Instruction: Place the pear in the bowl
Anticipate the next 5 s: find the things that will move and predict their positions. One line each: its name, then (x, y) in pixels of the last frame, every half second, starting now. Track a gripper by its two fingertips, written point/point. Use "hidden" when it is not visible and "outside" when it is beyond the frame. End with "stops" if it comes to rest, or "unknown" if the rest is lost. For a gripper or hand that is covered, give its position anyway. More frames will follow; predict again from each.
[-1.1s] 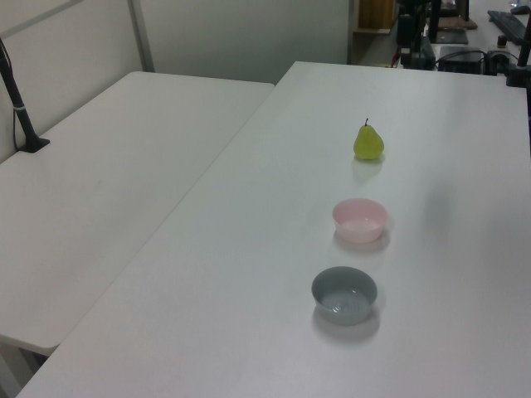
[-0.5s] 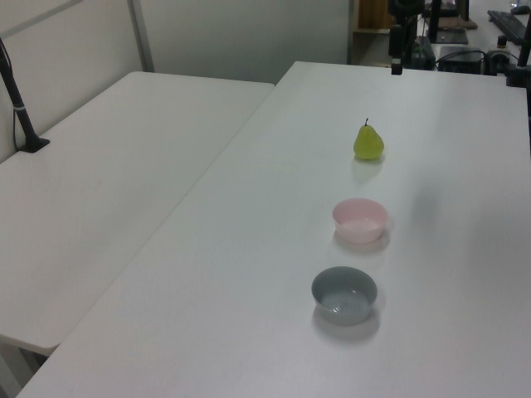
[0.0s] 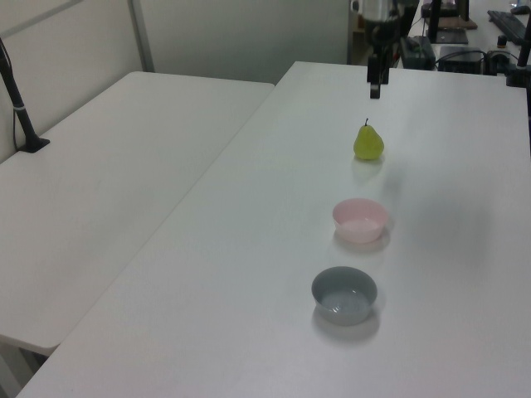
green pear: (368, 143) (368, 143) (368, 143) (368, 140) (370, 102) (351, 144) (356, 188) (359, 201) (356, 213) stops
gripper: (383, 88)/(375, 102) (376, 114)/(369, 130) (370, 135)/(364, 153) (370, 136)/(367, 149) (371, 99)/(367, 110) (350, 142)/(348, 156) (355, 184)/(355, 201) (358, 197)/(358, 214) (352, 198)/(351, 222) (354, 170)/(350, 192) (380, 106)/(374, 123)

